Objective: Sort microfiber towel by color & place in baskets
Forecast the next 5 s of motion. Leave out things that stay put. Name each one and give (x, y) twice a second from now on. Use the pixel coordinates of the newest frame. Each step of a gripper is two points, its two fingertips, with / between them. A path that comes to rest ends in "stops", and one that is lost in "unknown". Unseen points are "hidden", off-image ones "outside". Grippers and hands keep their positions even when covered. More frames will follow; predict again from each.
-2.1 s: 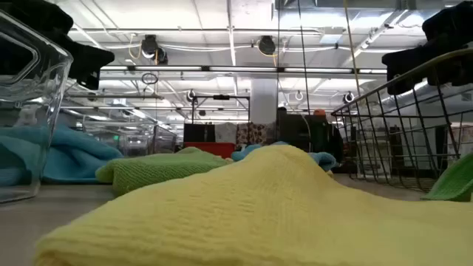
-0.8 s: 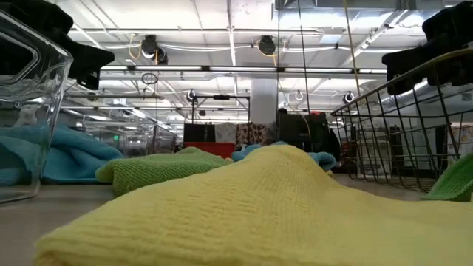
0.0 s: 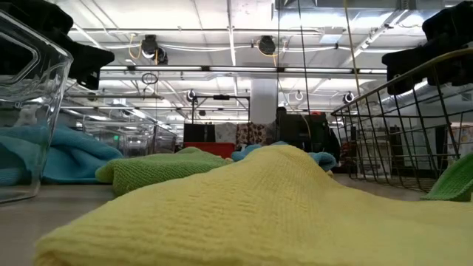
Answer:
robot's left gripper: (111, 60)/(110, 60) (111, 60)/(110, 60) (111, 60)/(110, 60) (112, 58)/(111, 58) (112, 57)/(111, 56) (112, 59)/(111, 58) (120, 62)/(119, 61) (113, 6)/(113, 5) outside (152, 17)/(150, 14) (161, 37)/(160, 36)
robot's right gripper: (384, 59)/(384, 59) (384, 58)/(384, 58) (383, 56)/(383, 56) outside outside outside outside (283, 14)/(283, 14) (266, 61)/(266, 61) (264, 83)/(264, 83) (274, 104)/(275, 106)

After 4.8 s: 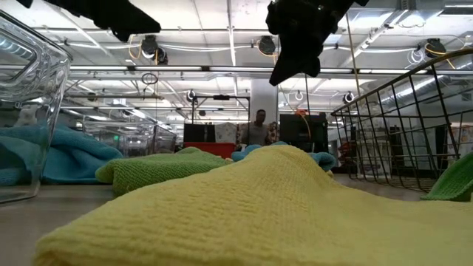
crumpled blue microfiber towel: (283, 159) (283, 159) (283, 159) (285, 160) (285, 160) (279, 148) (262, 101) (228, 61) (220, 62) (219, 61) (220, 65)
robot's left gripper: (158, 31)/(157, 28) (164, 36)/(163, 34) (164, 41)/(162, 39) (164, 41)/(162, 39) (164, 41)/(162, 39) (164, 41)/(162, 39) (189, 45)/(184, 41) (217, 29)/(209, 20) (220, 43)/(218, 46) (220, 50)/(214, 55) (218, 55)/(217, 56)
robot's right gripper: (270, 85)/(270, 86) (271, 136)/(271, 135) (269, 146)/(257, 141) (276, 179)/(260, 171) (274, 178)/(273, 178) (269, 146)/(269, 146) (260, 83)/(260, 83) (230, 45)/(230, 46) (223, 40)/(224, 41) (217, 33)/(218, 35) (235, 41)/(244, 46)

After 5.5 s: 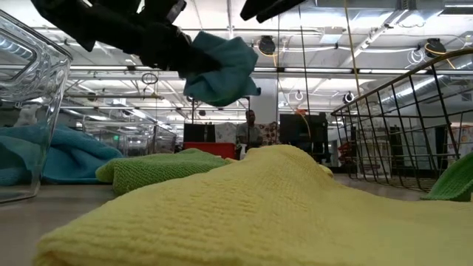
crumpled blue microfiber towel: (220, 69) (220, 65) (220, 61) (218, 63) (214, 69) (212, 74) (213, 77) (211, 78) (190, 57) (163, 21) (163, 29)
robot's left gripper: (218, 64)/(218, 65) (221, 53)/(220, 53) (221, 50)/(220, 49) (214, 20)/(204, 11) (217, 22)/(208, 12) (218, 56)/(215, 57) (216, 59)/(216, 59) (214, 61)/(213, 60) (201, 51)/(200, 51) (159, 1)/outside (157, 10)/(158, 9)
robot's right gripper: (240, 20)/(255, 24) (224, 63)/(240, 58) (224, 67)/(226, 67) (222, 71)/(224, 71) (222, 76)/(223, 77) (215, 80)/(216, 82) (217, 84)/(218, 85) (216, 78)/(217, 81) (261, 63)/(262, 70) (243, 48)/(251, 59) (208, 51)/(221, 59)

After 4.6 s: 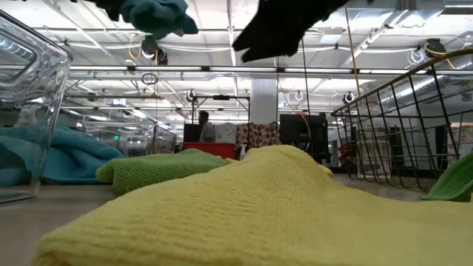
crumpled blue microfiber towel: (157, 13) (164, 33) (167, 86) (156, 118) (145, 144) (137, 149) (132, 151) (132, 151) (131, 154) stops
robot's left gripper: outside (162, 19)/(162, 18) (166, 73)/(166, 73) (149, 106)/(151, 105) (152, 136)/(153, 136) (144, 143)/(151, 142) (142, 121)/(151, 119) (147, 118)/(151, 117) (141, 140)/(141, 140) (136, 147)/(136, 147) (125, 93)/(125, 93)
robot's right gripper: (227, 45)/(237, 58) (209, 56)/(222, 63) (211, 65)/(224, 72) (212, 67)/(224, 73) (215, 75)/(226, 80) (217, 80)/(228, 84) (217, 82)/(229, 86) (217, 82)/(229, 87) (213, 107)/(225, 108) (212, 114)/(224, 114) (213, 117)/(226, 117)

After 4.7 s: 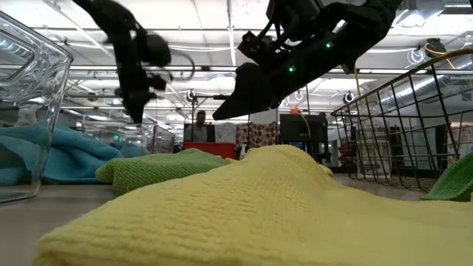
blue microfiber towel with tag: (50, 156) (50, 156) (50, 156) (50, 156) (50, 162) (67, 154) (94, 127) (131, 75) (151, 43) (149, 38) (147, 35)
robot's left gripper: (136, 122)/(136, 122) (119, 72)/(119, 72) (79, 81)/(78, 80) (77, 120)/(65, 119) (68, 167)/(53, 173) (75, 172)/(74, 173) (143, 86)/(143, 86) (176, 16)/(176, 16) outside outside outside
robot's right gripper: (212, 114)/(224, 114) (212, 116)/(225, 115) (210, 110)/(222, 112) (208, 106)/(220, 109) (208, 106)/(220, 109) (206, 101)/(219, 106) (191, 54)/(202, 67) outside outside outside/(170, 1) (162, 3)/(163, 3)

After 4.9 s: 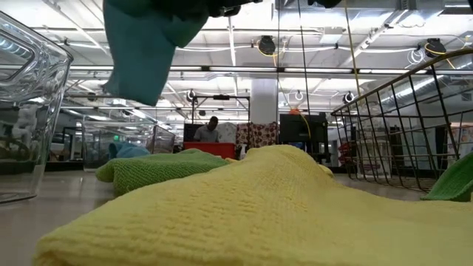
blue microfiber towel with tag: (148, 35) (146, 35) (143, 35) (141, 32) (143, 36) (147, 20) (152, 25) (145, 44) (138, 68) (131, 115) (130, 146)
robot's left gripper: outside outside outside outside outside outside outside outside (135, 42)/(135, 42) (137, 87)/(137, 87) (143, 124)/(142, 126)
robot's right gripper: (157, 0)/(158, 1) (167, 9)/(168, 9) (162, 4)/(162, 5) outside outside outside/(193, 25) outside/(219, 8) outside outside outside outside

